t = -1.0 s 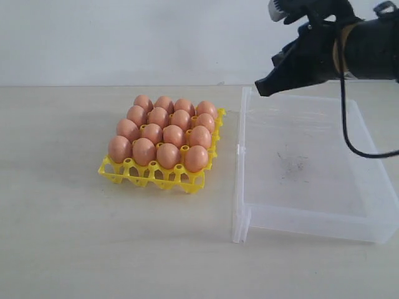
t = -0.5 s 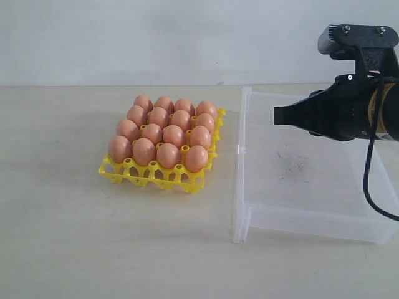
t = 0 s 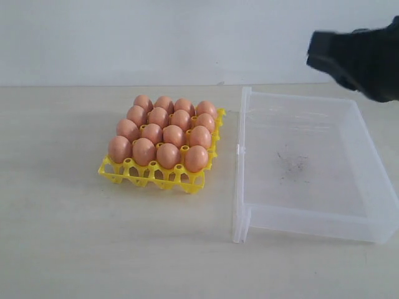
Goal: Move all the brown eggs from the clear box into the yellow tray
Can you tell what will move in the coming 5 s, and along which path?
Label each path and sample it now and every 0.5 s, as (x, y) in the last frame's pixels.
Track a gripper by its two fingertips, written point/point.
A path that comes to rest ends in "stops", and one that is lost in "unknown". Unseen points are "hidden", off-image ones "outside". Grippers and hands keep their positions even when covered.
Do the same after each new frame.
robot's right gripper: (316, 51)/(317, 52) outside outside outside outside outside outside stops

